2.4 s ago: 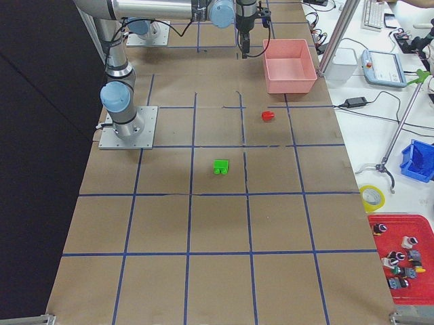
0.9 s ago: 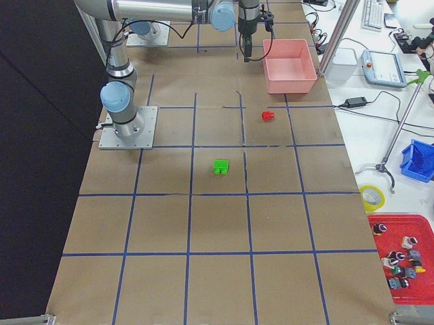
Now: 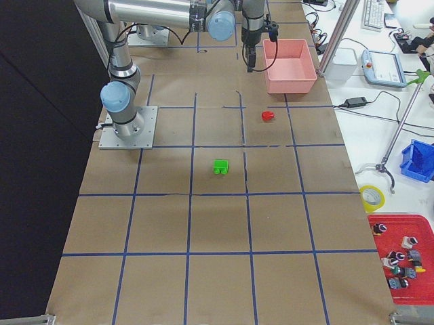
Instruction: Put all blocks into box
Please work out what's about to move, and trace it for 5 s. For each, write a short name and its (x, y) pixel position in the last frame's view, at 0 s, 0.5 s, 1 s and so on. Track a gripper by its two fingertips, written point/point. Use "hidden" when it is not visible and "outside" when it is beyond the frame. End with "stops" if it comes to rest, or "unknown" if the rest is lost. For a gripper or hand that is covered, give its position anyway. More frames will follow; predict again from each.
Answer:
green block: (221, 167) (221, 167) (221, 167) (221, 167) (221, 167) (221, 167) (221, 167) (221, 166) (221, 164) (231, 142) (243, 113)
robot's left gripper: outside outside outside outside/(221, 4) (226, 5)/(221, 10) (225, 8)/(221, 13) (224, 9)/(222, 12) outside/(226, 2) outside outside outside
robot's right gripper: (248, 58)/(250, 72) (243, 86)/(246, 103) (233, 117)/(235, 135) (226, 134)/(227, 152) (223, 148)/(223, 166) (225, 157)/(225, 174) (219, 161)/(219, 178) (217, 164)/(217, 178) (217, 169)/(218, 174) (224, 164)/(224, 167) (239, 133)/(240, 136)

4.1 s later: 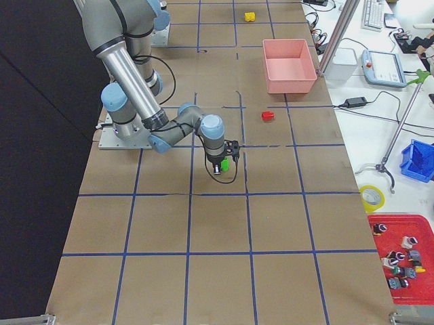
green block: (221, 164) (234, 134) (247, 105) hidden hidden hidden (289, 74) stops
blue block: hidden hidden hidden hidden hidden hidden (273, 1) hidden hidden hidden (292, 59)
robot's left gripper: outside outside outside outside outside outside/(273, 0) (277, 3)/(280, 7) (284, 19)/(289, 24) (286, 40)/(290, 46) (285, 39)/(292, 47) (282, 11)/(288, 19)
robot's right gripper: (219, 170)/(219, 173) (227, 160)/(227, 163) (244, 118)/(245, 120) (262, 69)/(264, 72) (281, 54)/(284, 57) (283, 48)/(292, 55) (278, 52)/(291, 63) (275, 72)/(287, 83) (269, 86)/(274, 99) (270, 96)/(272, 110) (267, 105)/(269, 118)

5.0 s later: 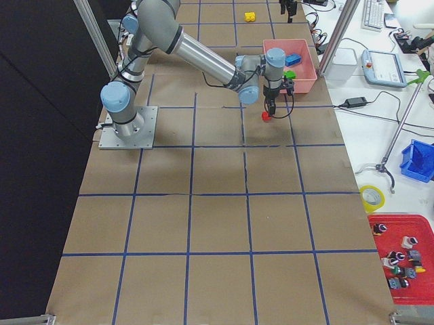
red block: (268, 116) (268, 116) (268, 116) (270, 111) (279, 93) (289, 75) (297, 59) (298, 61) stops
yellow block: (250, 17) (250, 17) (250, 17) (250, 17) (250, 17) (250, 17) (250, 16) (251, 11) (252, 6) hidden hidden
robot's left gripper: (282, 12)/(288, 20) outside outside outside outside/(255, 6) (251, 10)/(253, 17) (251, 14)/(253, 21) (250, 17)/(252, 22) (253, 8)/(254, 13) outside outside
robot's right gripper: (267, 105)/(269, 117) (265, 111)/(267, 121) (265, 112)/(266, 122) (265, 114)/(266, 120) (272, 107)/(273, 112) (286, 74)/(289, 79) (297, 48)/(302, 52) (298, 41)/(304, 46) (288, 42)/(299, 54) (280, 40)/(290, 52) (266, 33)/(274, 46)

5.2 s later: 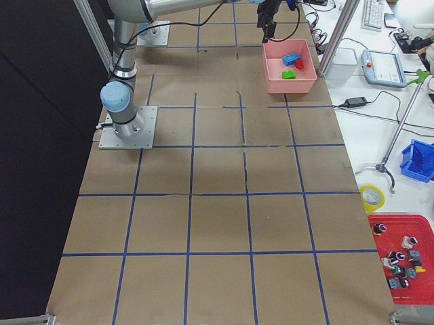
yellow block: hidden hidden (284, 46) (279, 49) (273, 53) (268, 56) stops
robot's left gripper: outside (279, 24)/(282, 29) (285, 44)/(288, 50) (286, 43)/(290, 51) (277, 9)/(281, 17) outside outside stops
robot's right gripper: (261, 30)/(266, 44) (240, 33)/(243, 47) (227, 42)/(230, 56) (225, 45)/(226, 59) (225, 45)/(226, 60) (225, 46)/(226, 61) (225, 46)/(227, 61) (225, 46)/(227, 61) (226, 50)/(227, 65) (227, 56)/(227, 69) (225, 45)/(224, 58)

